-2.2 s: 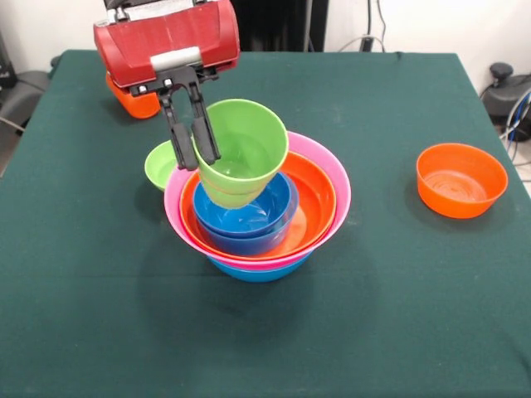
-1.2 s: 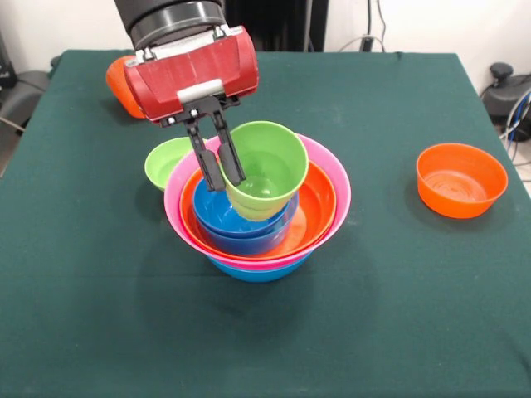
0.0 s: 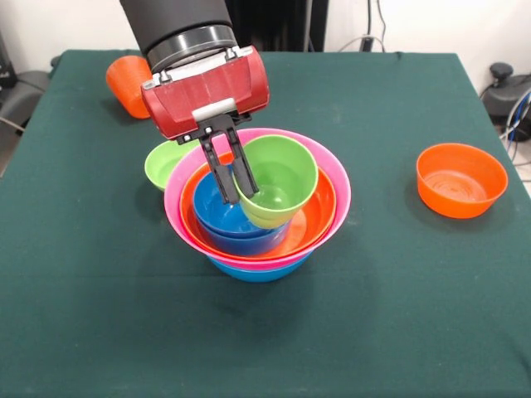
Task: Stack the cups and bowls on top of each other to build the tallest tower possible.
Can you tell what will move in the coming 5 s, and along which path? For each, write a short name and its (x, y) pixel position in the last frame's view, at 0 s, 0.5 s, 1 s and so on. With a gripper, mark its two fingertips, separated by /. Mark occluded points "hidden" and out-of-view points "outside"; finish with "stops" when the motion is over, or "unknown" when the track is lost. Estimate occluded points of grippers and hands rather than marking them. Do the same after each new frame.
green cup: (275, 181) (263, 180) (244, 180) (243, 179) (246, 178) (248, 182) (223, 214) stops
gripper: (246, 193)/(246, 193) (233, 192)/(233, 192) (212, 191)/(212, 191) (213, 190)/(213, 190) (217, 189)/(217, 189) (238, 183)/(207, 194) (249, 176)/(204, 193) (250, 176)/(205, 193) (253, 176)/(208, 193) (278, 174)/(233, 191) (363, 149)/(323, 158)

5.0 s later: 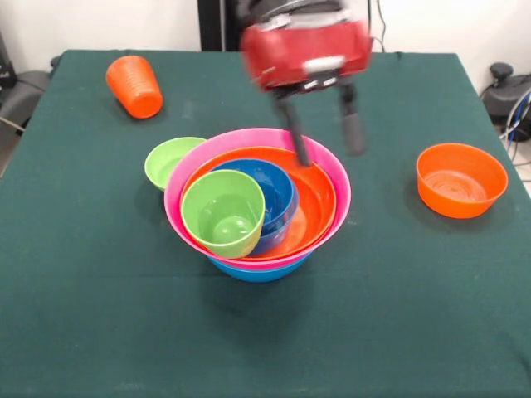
gripper: (360, 150)/(320, 159) (466, 56)/(428, 64) (336, 30)/(288, 34) (328, 30)/(279, 33) (324, 25)/(274, 29) (312, 24)/(261, 28) (351, 37)/(303, 41) (461, 11)/(418, 12) outside outside outside

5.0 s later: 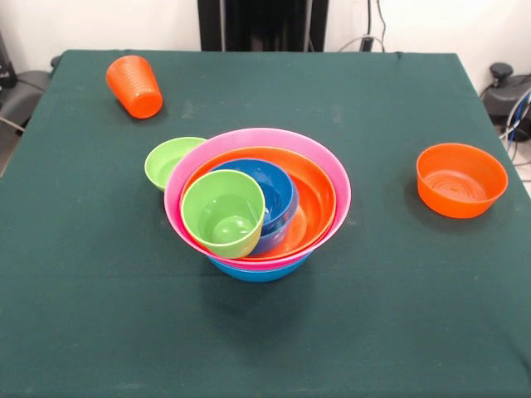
gripper: outside (330, 25)/(279, 19) (290, 105)/(246, 105) (340, 137)/(299, 140) (371, 140)/(330, 143) (370, 119)/(329, 120) (318, 55)/(271, 54) (304, 35)/(254, 33) (258, 35)/(208, 34) (310, 37)/(259, 36) (302, 37)/(251, 36)

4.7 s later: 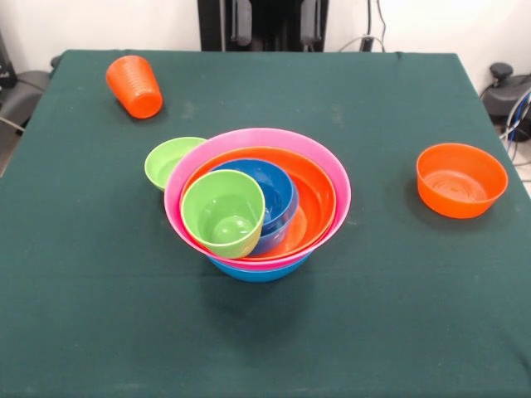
gripper: (307, 37)/(256, 36) (293, 37)/(243, 36) (248, 52)/(198, 53) (221, 94)/(175, 99) (231, 127)/(189, 139) (260, 137)/(219, 151) (257, 96)/(212, 114) (148, 37)/(101, 53) outside outside (78, 8)/(37, 18)

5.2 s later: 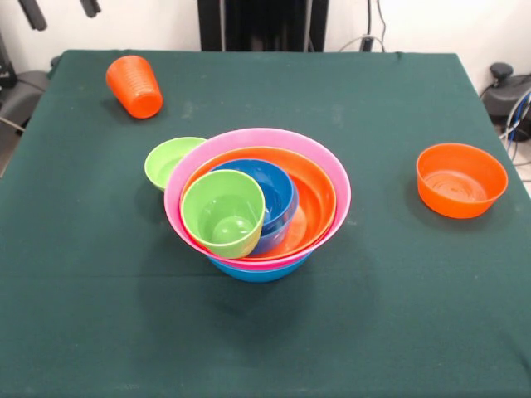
small green bowl: (180, 167) (180, 167) (180, 167) (180, 167) (180, 167) (180, 167) (180, 167) (181, 166) (184, 161) (188, 158) (188, 158)
gripper: (91, 12)/(51, 22) (123, 20)/(87, 29) (153, 37)/(120, 46) (162, 66)/(130, 74) (168, 83)/(139, 91) (187, 104)/(159, 114) (194, 121)/(168, 131) (190, 136)/(164, 145) (184, 142)/(157, 151) (176, 150)/(149, 159) (169, 156)/(142, 166)

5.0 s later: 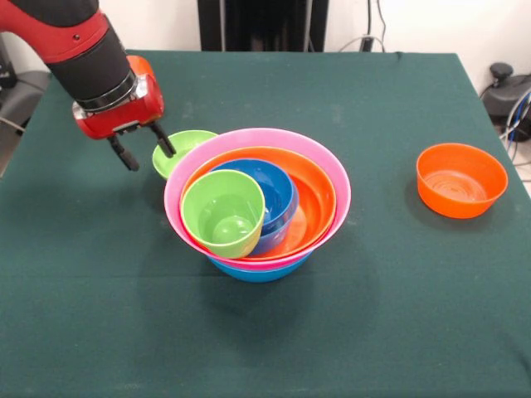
small green bowl: (188, 158) (188, 158) (202, 156) (212, 152) (214, 145) (210, 88) (189, 26) (198, 11) (226, 10) (267, 20) (292, 26)
gripper: (169, 156)/(142, 166) (178, 160)/(152, 172) (200, 161)/(178, 172) (192, 166)/(192, 166) (194, 164)/(194, 164) (188, 103)/(188, 103) (159, 29)/(159, 29) (157, 3)/(157, 3) (188, 3)/(188, 3) (236, 19)/(236, 19) (264, 24)/(264, 24)

